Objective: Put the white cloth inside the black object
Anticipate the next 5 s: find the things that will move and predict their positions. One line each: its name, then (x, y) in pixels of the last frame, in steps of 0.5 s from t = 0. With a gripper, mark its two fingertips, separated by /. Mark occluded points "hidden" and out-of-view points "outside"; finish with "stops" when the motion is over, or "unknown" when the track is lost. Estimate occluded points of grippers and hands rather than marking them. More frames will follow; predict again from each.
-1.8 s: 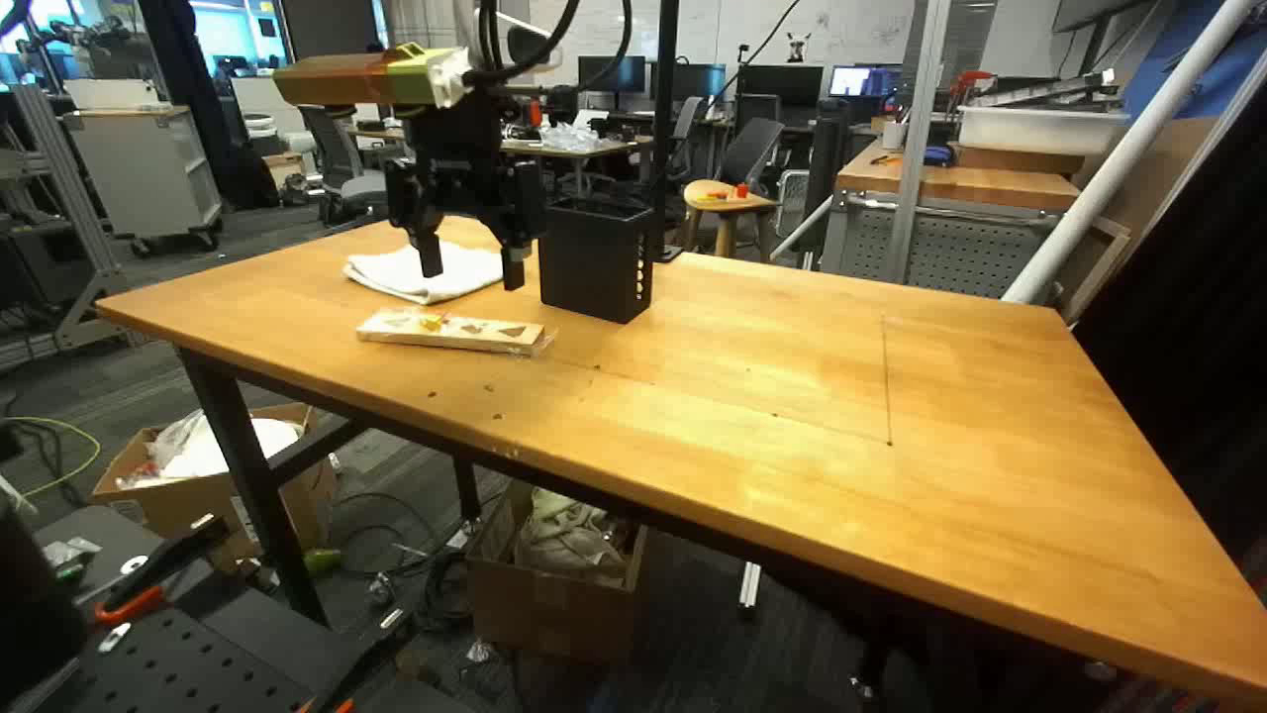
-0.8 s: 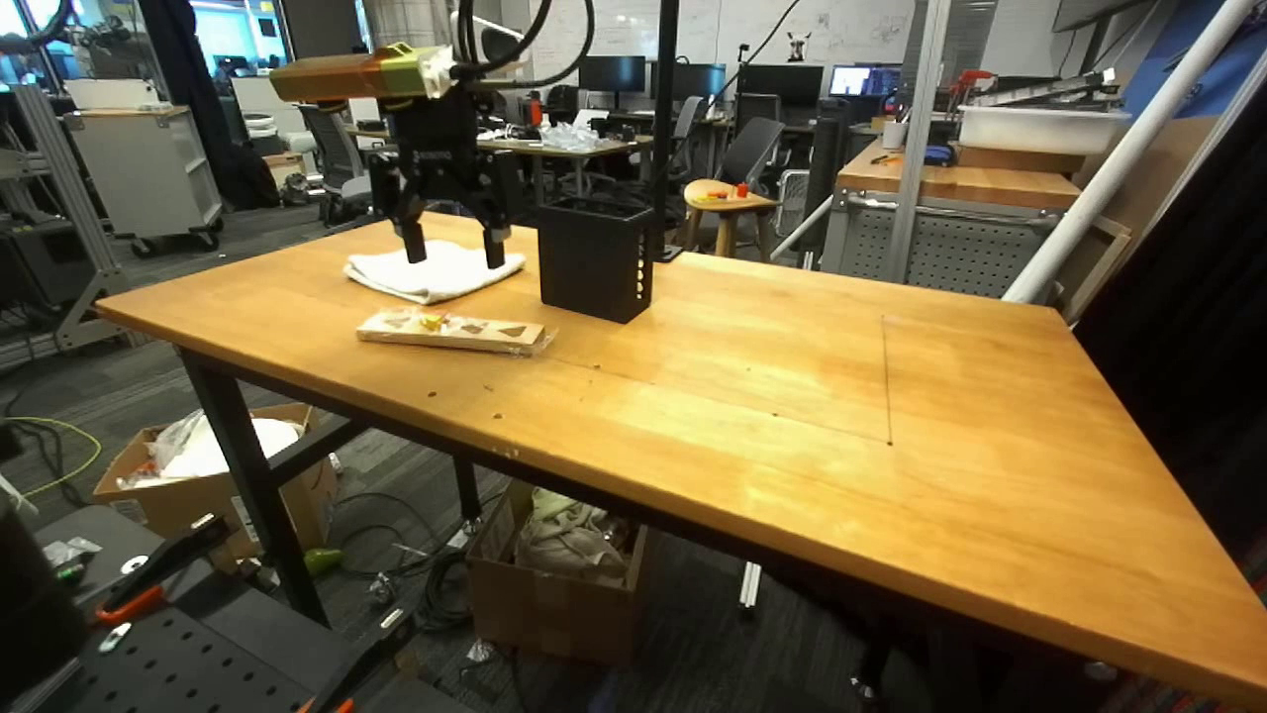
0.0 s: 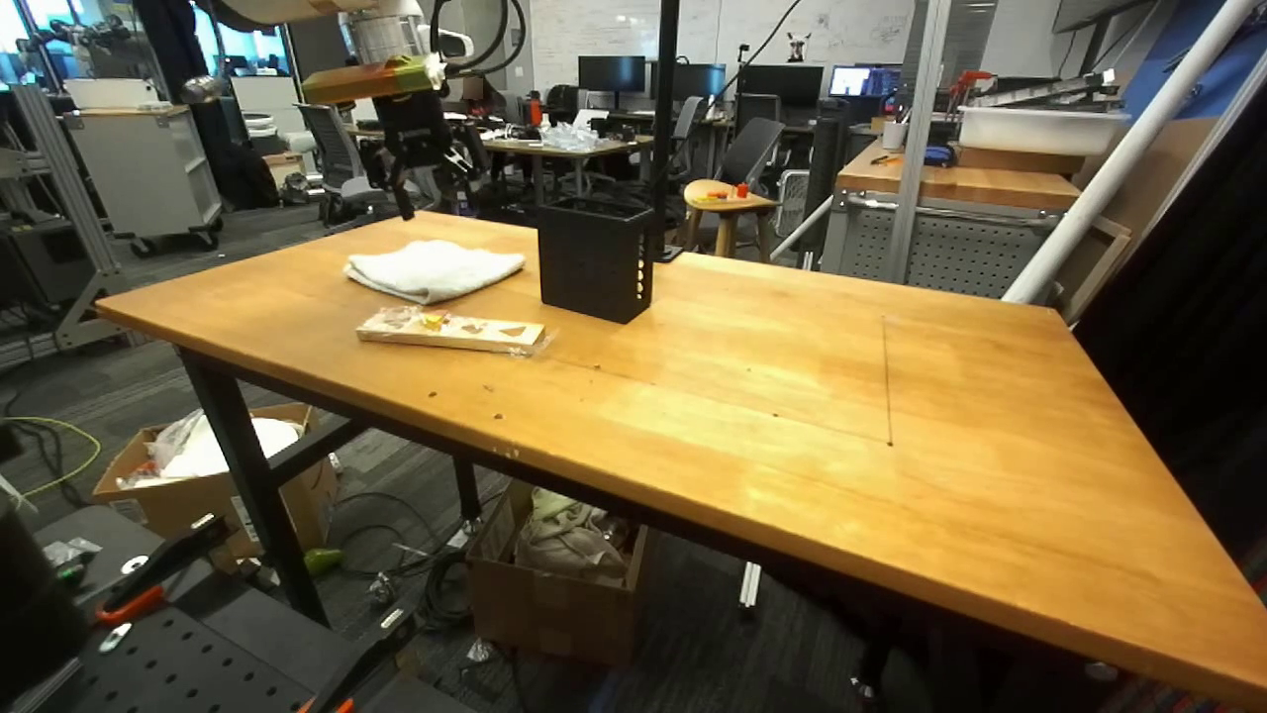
white cloth: (432, 271) (432, 271) (432, 271) (435, 272) (438, 273) (450, 270) (483, 236) (531, 189) (559, 188) (586, 191) (597, 199)
gripper: (474, 210)/(413, 219) (483, 213)/(428, 221) (487, 254)/(435, 255) (483, 282)/(436, 280) (474, 284)/(457, 284) (475, 268)/(474, 268) (493, 225)/(492, 225) (533, 167)/(532, 167) (600, 126)/(598, 127) (617, 160)/(614, 160) (609, 198)/(607, 198)

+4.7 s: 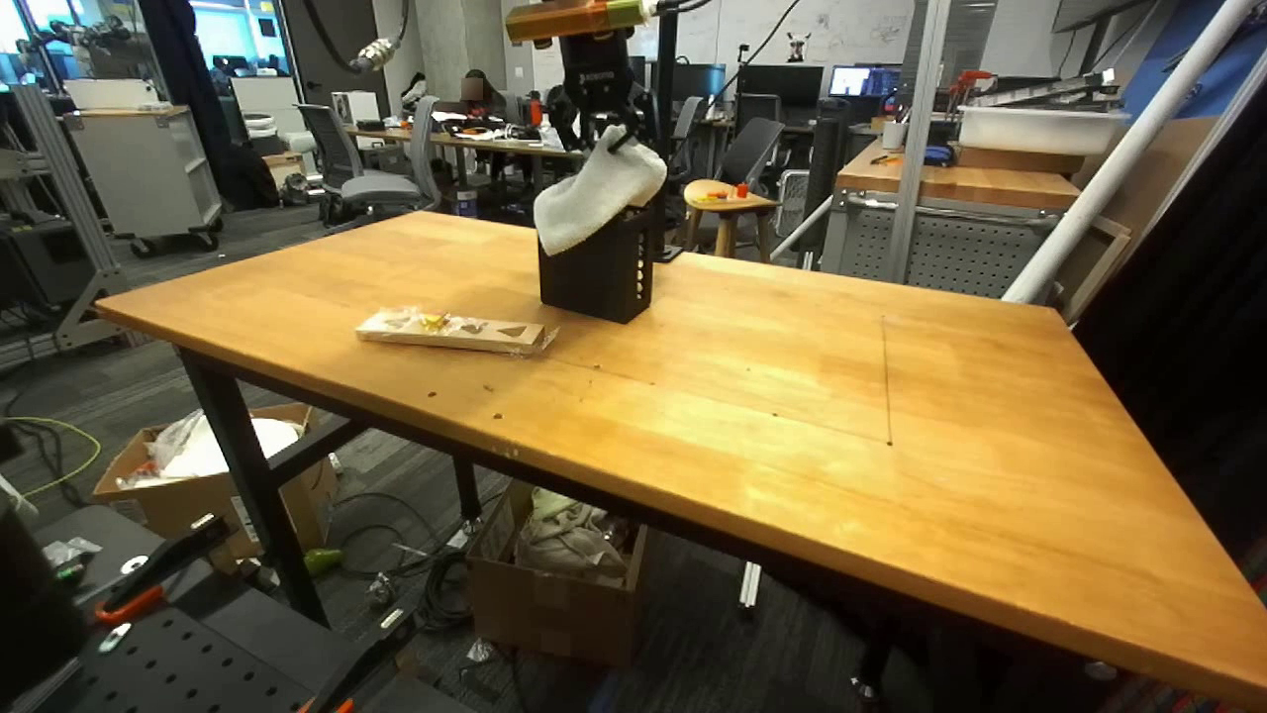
white cloth: (598, 192) (596, 206) (595, 218) stops
gripper: (614, 178)/(611, 179) (603, 217)/(601, 217) (600, 232)/(598, 231) (604, 232)/(602, 232) (611, 233)/(608, 233) (610, 234)/(606, 234) (619, 235)/(599, 234) (642, 216)/(586, 215) (654, 181)/(590, 185) (640, 173)/(601, 178) (619, 193)/(617, 193)

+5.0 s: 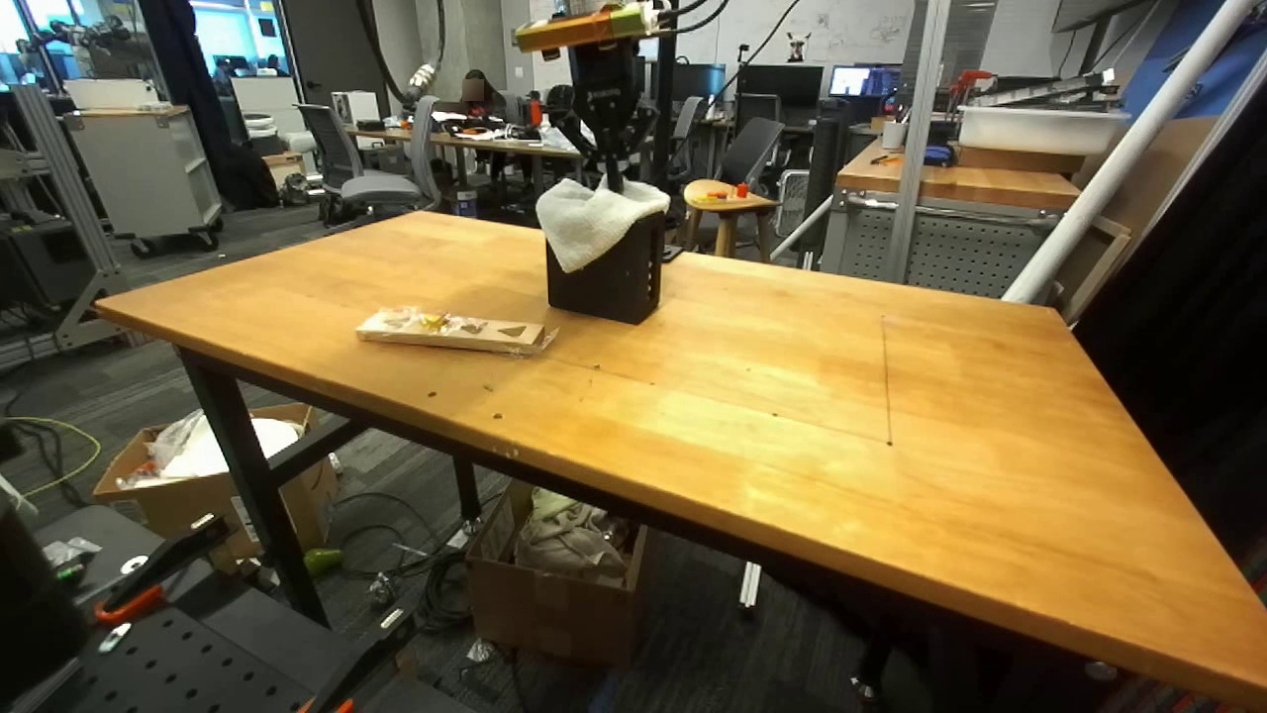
gripper: (619, 193)/(617, 193) (613, 211)/(613, 211) (610, 234)/(609, 234) (611, 262)/(611, 262) (610, 262)/(610, 262) (618, 248)/(618, 247) (627, 214)/(626, 214) (617, 204)/(617, 204) (601, 191)/(600, 191) (592, 193)/(592, 193) (592, 204)/(591, 204)

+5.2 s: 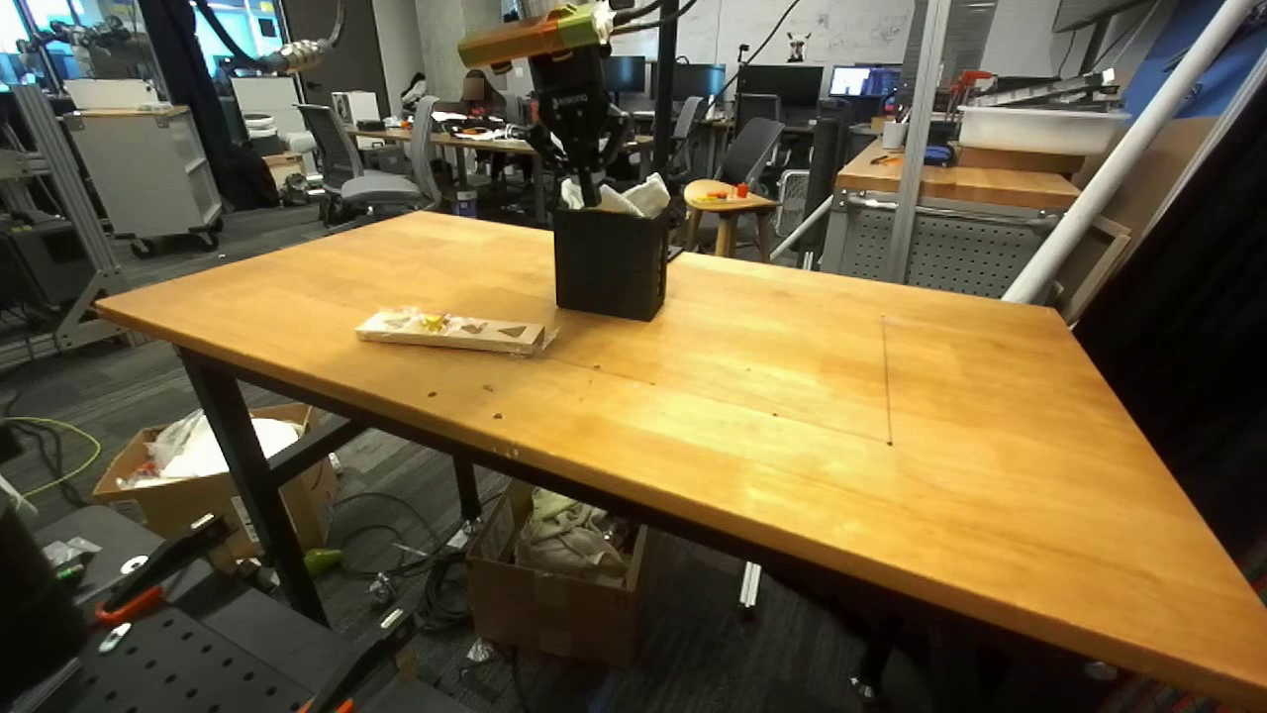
white cloth: (612, 216) (612, 218) (612, 225) (612, 234) (612, 242) hidden hidden hidden hidden (616, 238) (616, 238)
gripper: (595, 206)/(594, 206) (617, 199)/(617, 199) (628, 198)/(627, 198) (629, 213)/(628, 213) (622, 258)/(622, 258) (624, 271)/(623, 271) (626, 257)/(626, 257) (620, 202)/(620, 202) (608, 185)/(607, 185) (590, 182)/(589, 182) (585, 184)/(584, 184)

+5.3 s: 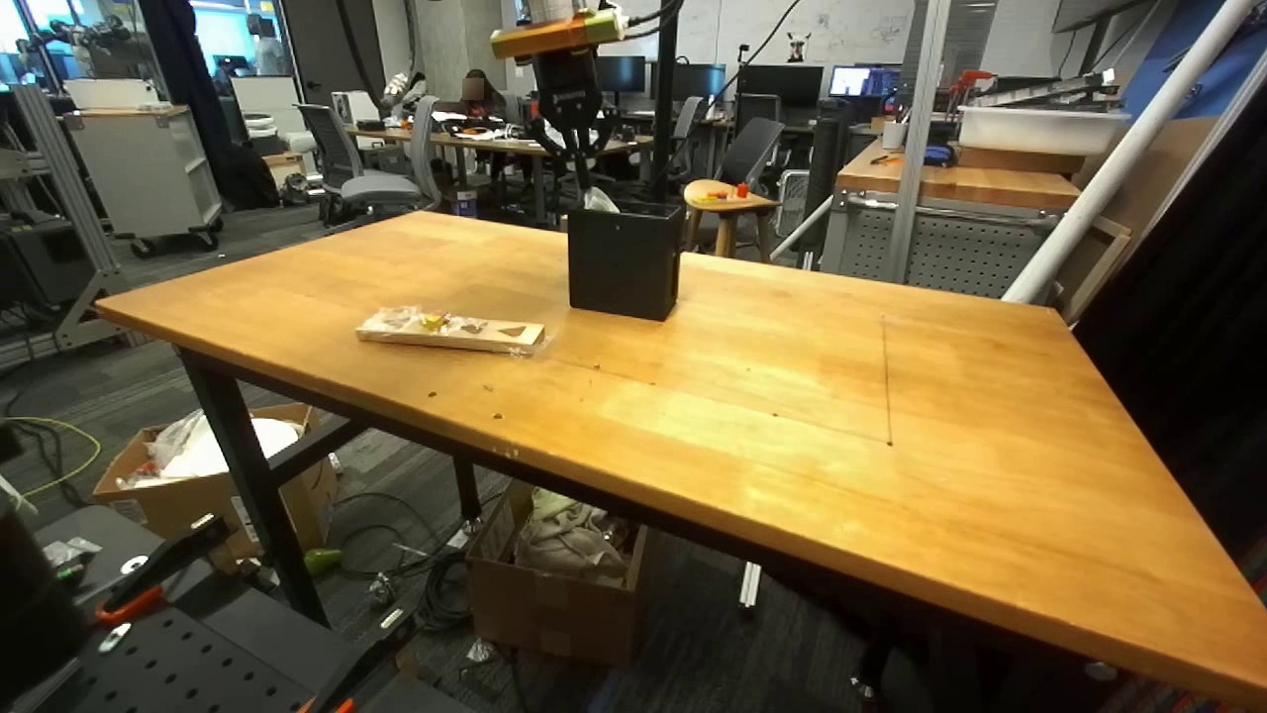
gripper: (588, 189)/(587, 190) (599, 196)/(598, 196) (615, 203)/(614, 204) (619, 207)/(618, 207) (602, 196)/(601, 196) (583, 191)/(582, 192) (579, 185)/(578, 185) (577, 185)/(577, 185) (581, 188)/(580, 188) (594, 192)/(593, 192) (595, 195)/(595, 195)

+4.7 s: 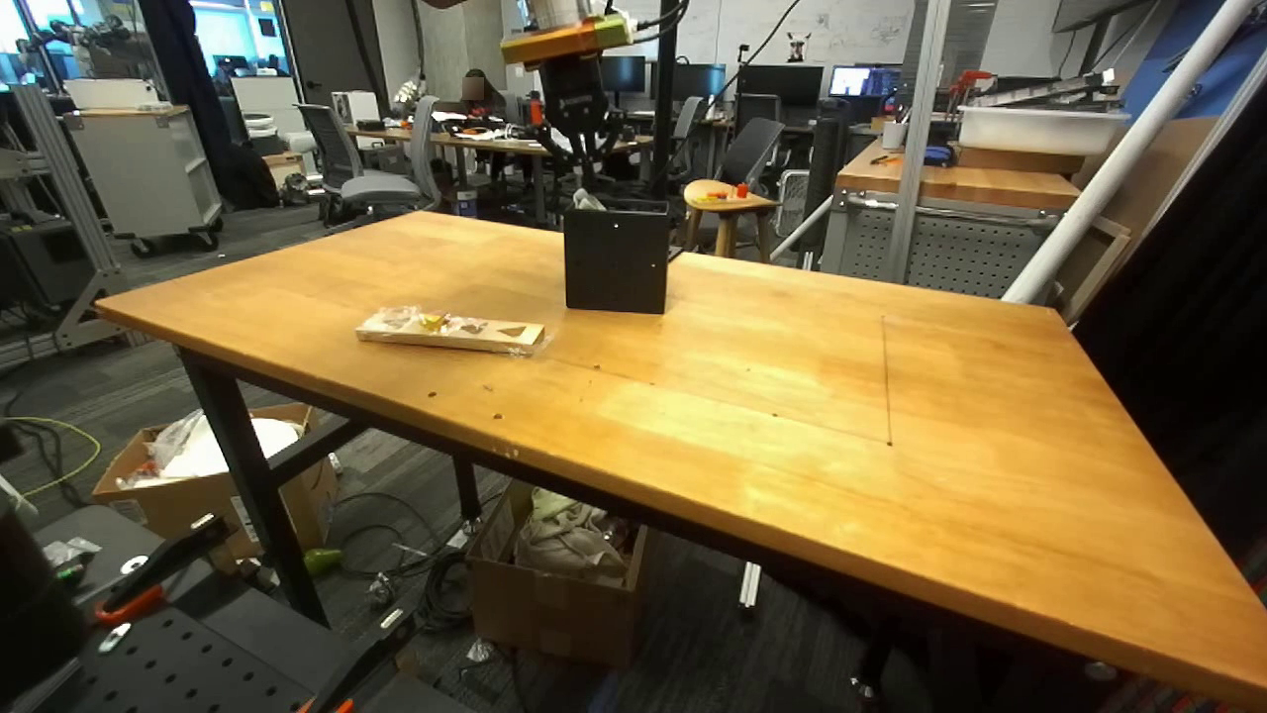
gripper: (595, 194)/(594, 194) (595, 190)/(595, 191) (583, 180)/(582, 180) (574, 193)/(574, 194) (580, 199)/(579, 199) (585, 203)/(584, 203) (586, 209)/(586, 209) (597, 223)/(596, 223) (606, 243)/(605, 242) (607, 251)/(607, 251) (604, 270)/(604, 270)

